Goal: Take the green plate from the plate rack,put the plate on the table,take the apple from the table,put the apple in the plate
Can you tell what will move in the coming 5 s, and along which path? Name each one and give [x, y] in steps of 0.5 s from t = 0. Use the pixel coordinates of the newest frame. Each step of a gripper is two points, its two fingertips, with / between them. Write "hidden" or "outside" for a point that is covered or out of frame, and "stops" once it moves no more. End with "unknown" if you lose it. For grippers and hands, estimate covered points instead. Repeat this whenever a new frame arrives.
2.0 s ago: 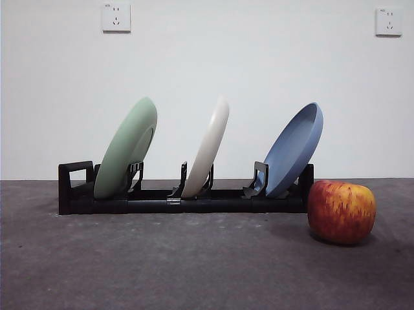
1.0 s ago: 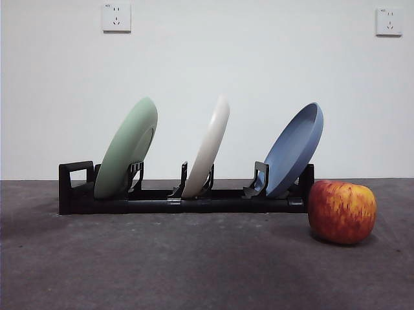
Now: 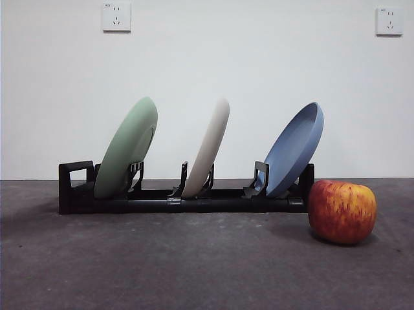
green plate: [126, 148] [126, 148] [126, 148] [126, 148] [127, 147] [131, 142] [137, 74] hidden hidden [23, 126] [88, 215]
left gripper: outside [90, 27]/[113, 2] [104, 38]/[146, 6] [123, 72]/[163, 57] [132, 109]/[161, 100] [149, 103]/[156, 103] outside outside outside [52, 87]/[61, 90] [142, 199]/[154, 206]
right gripper: outside [310, 0]/[347, 18] [317, 0]/[357, 24] [318, 0]/[358, 26] [320, 0]/[361, 27] [322, 0]/[364, 27] [322, 0]/[364, 27] [321, 0]/[363, 26] [320, 0]/[362, 26] [321, 0]/[367, 29] [322, 0]/[367, 30]

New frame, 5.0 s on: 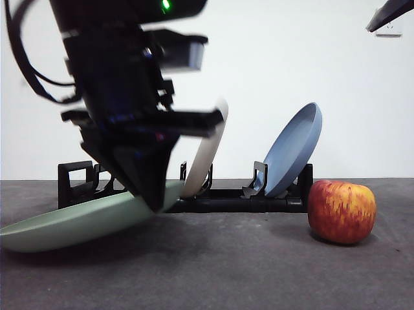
green plate: [91, 218] [96, 230] [102, 236] stops
red and yellow apple: [342, 212] [342, 212] [342, 212] [342, 212] [342, 212] [342, 212] [342, 212] [342, 212] [340, 199] [201, 50] [111, 81]
left gripper: [146, 203]/[158, 211] [148, 228]/[165, 239] [158, 242]/[185, 251] [153, 153]/[193, 149] outside outside outside outside outside outside outside
right gripper: [322, 0]/[367, 30] [322, 0]/[367, 30] [322, 0]/[368, 31] [319, 0]/[378, 34] [369, 2]/[405, 18] [381, 28]/[413, 37] [347, 124]/[410, 131] [308, 195]/[378, 195] [311, 200]/[372, 198] [173, 43]/[226, 66] [78, 78]/[141, 96]

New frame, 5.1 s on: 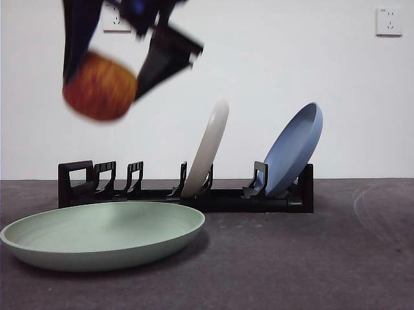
red and yellow apple: [100, 86] [109, 164] [115, 211] stops
right gripper: [67, 84]/[131, 101] [77, 170]/[140, 170] [84, 220]/[148, 210] [80, 222]/[153, 211] [75, 177]/[159, 175] [73, 60]/[157, 84] [87, 0]/[168, 26] outside outside outside outside

